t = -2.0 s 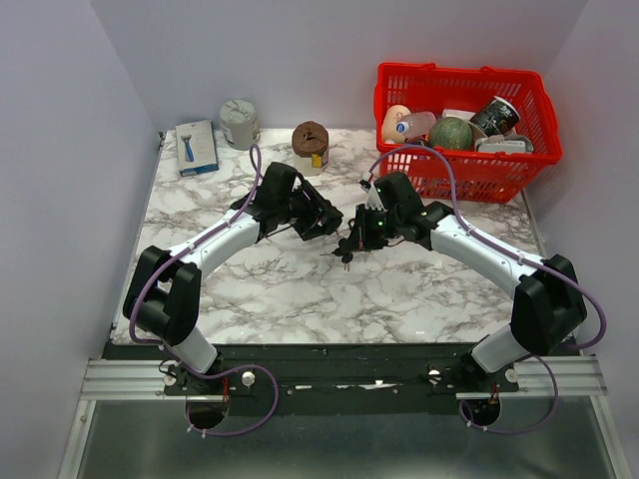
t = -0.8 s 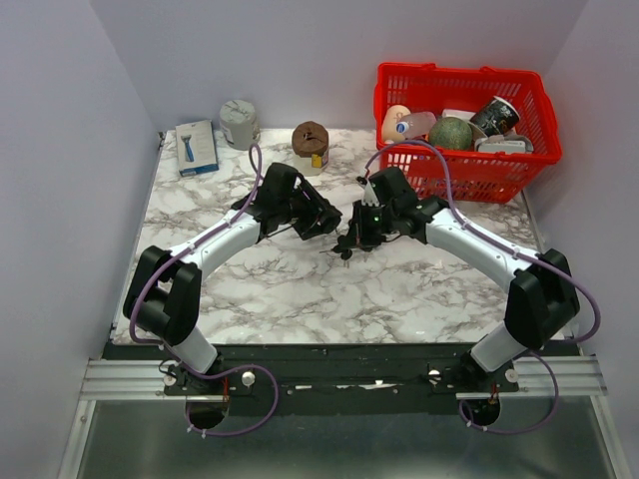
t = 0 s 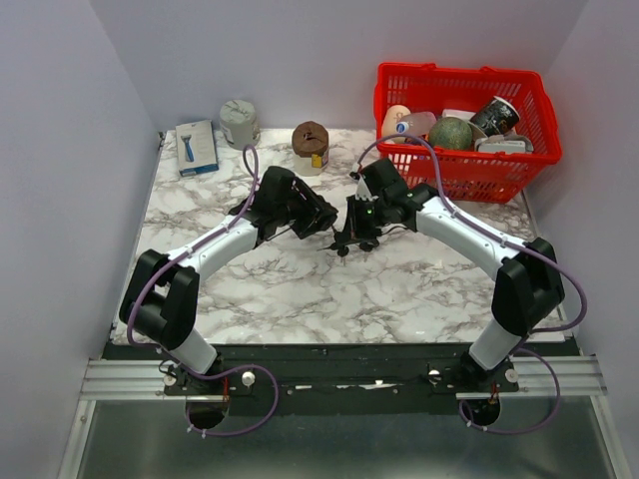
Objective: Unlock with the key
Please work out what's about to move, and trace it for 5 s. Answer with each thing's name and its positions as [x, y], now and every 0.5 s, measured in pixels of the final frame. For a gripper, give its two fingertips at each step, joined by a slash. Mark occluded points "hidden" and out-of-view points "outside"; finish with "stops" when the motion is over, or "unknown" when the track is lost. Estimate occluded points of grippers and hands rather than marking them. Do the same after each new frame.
black padlock: [326, 217] [326, 217] [328, 215] [333, 220] [342, 228] [342, 234] stops
bunch of black-headed keys: [337, 245] [339, 246] [342, 243] [348, 247] [359, 256] [365, 261] [360, 272] [357, 276] [357, 271] stops
robot's left gripper: [324, 225]/[336, 211] [323, 225]/[335, 211] [325, 225]/[338, 211] [328, 224]/[341, 210] [343, 237]/[355, 219] [341, 245]/[354, 227] stops
robot's right gripper: [342, 242]/[342, 242] [341, 243]/[341, 243] [343, 241]/[343, 241] [344, 240]/[344, 240] [361, 252]/[361, 252] [365, 258]/[365, 258] [359, 267]/[359, 267] [357, 271]/[357, 271] [357, 267]/[357, 267] stops

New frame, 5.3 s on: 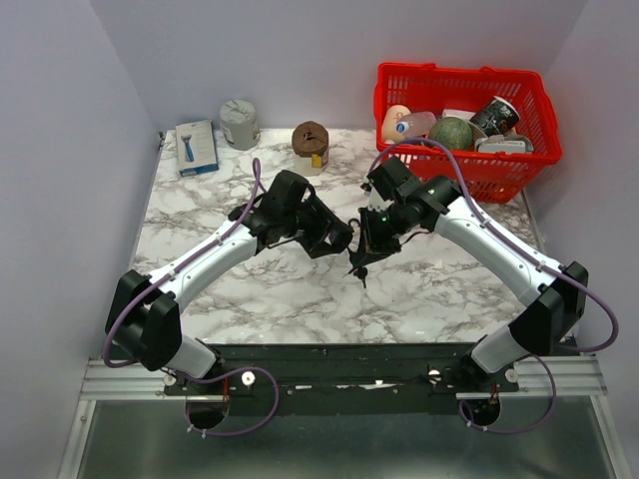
black padlock: [339, 237] [340, 236] [339, 236] [339, 233] [341, 228] [342, 224] [340, 219] [338, 215] [338, 211] stops
bunch of black-headed keys: [357, 268] [357, 266] [356, 265] [355, 263] [358, 257] [359, 251] [358, 246] [357, 241] [352, 238] [353, 236] [356, 235]
robot's left gripper: [339, 248]/[352, 230] [339, 247]/[352, 229] [338, 247]/[351, 230] [336, 244]/[349, 228] [338, 239]/[352, 224] [341, 233]/[355, 218] [339, 228]/[353, 214] [338, 223]/[351, 209] [337, 220]/[351, 205] stops
robot's right gripper: [357, 264]/[357, 264] [357, 262]/[357, 262] [356, 262]/[356, 262] [352, 259]/[352, 259] [357, 253]/[357, 253] [360, 247]/[360, 247] [356, 243]/[356, 243] [357, 237]/[357, 237] [353, 235]/[353, 235] [351, 234]/[351, 234] [358, 232]/[358, 232]

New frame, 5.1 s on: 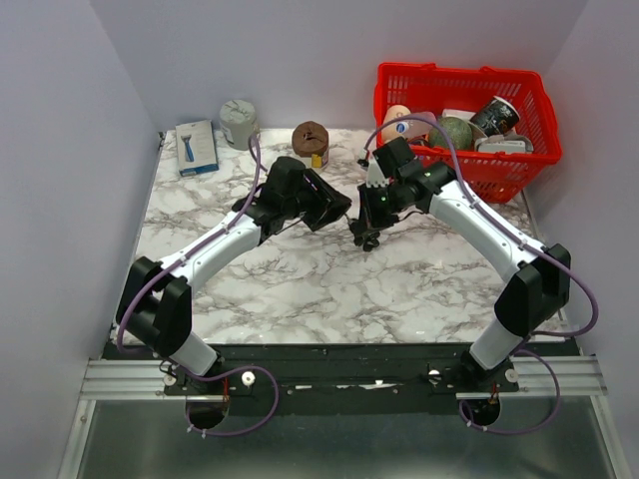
black padlock: [338, 209] [335, 233] [309, 283] stops
bunch of black-headed keys: [356, 235] [353, 261] [347, 310] [334, 316] [335, 323] [331, 327] [326, 326] [326, 326] [324, 323] stops
robot's left gripper: [338, 217]/[350, 201] [332, 241]/[348, 228] [306, 293]/[324, 285] [306, 305]/[324, 296] [306, 304]/[324, 294] stops
robot's right gripper: [358, 233]/[358, 233] [354, 258]/[354, 258] [346, 308]/[346, 308] [331, 313]/[331, 313] [333, 324]/[333, 324] [330, 326]/[330, 326] [324, 323]/[324, 323] [324, 322]/[324, 322] [323, 318]/[323, 318] stops

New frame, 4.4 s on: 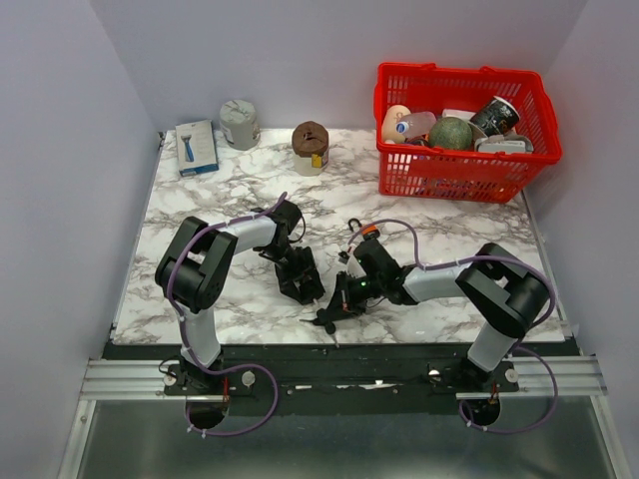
black padlock: [309, 289] [309, 288] [310, 284] [310, 283] [315, 277] [324, 268] [332, 258] [337, 243] [341, 233] [337, 229] [340, 233]
bunch of black-headed keys: [324, 322] [324, 320] [327, 314] [327, 313] [329, 307] [333, 295] [336, 284] [342, 273] [345, 267] [339, 260] [336, 268]
robot's left gripper: [306, 301]/[324, 291] [306, 300]/[323, 290] [307, 297]/[325, 287] [308, 296]/[325, 286] [311, 297]/[328, 286] [313, 292]/[329, 282] [333, 266]/[348, 258] [340, 253]/[352, 244] [337, 244]/[350, 234] [336, 241]/[347, 235] [345, 245]/[347, 243]
robot's right gripper: [323, 318]/[323, 318] [323, 316]/[323, 316] [326, 310]/[326, 310] [325, 308]/[325, 308] [321, 300]/[321, 300] [323, 297]/[323, 297] [337, 276]/[337, 276] [346, 265]/[346, 265] [347, 249]/[358, 257] [354, 209]/[366, 213] [347, 209]/[350, 207]

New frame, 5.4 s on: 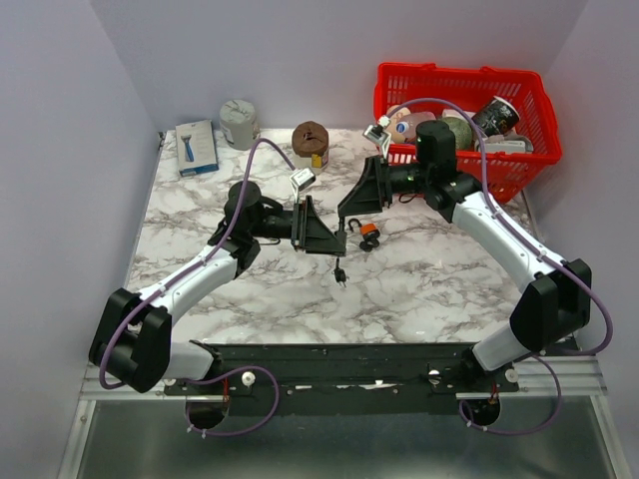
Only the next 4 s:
black padlock: [340, 237] [340, 237] [335, 241] [331, 246] [331, 249] [323, 240] [320, 235] stops
bunch of black-headed keys: [339, 272] [334, 272] [326, 268] [322, 273] [321, 278] [320, 271] [321, 264] stops
robot's left gripper: [345, 248]/[346, 246] [342, 248]/[346, 247] [327, 248]/[342, 245] [322, 255]/[340, 252] [323, 259]/[341, 256] [312, 251]/[331, 247] [306, 242]/[331, 239] [292, 226]/[323, 224] [246, 178]/[281, 170]
robot's right gripper: [340, 212]/[339, 209] [339, 212]/[339, 211] [340, 214]/[346, 215] [346, 217]/[353, 219] [350, 221]/[365, 225] [368, 221]/[390, 225] [374, 226]/[398, 231] [379, 223]/[406, 230] [418, 199]/[448, 206]

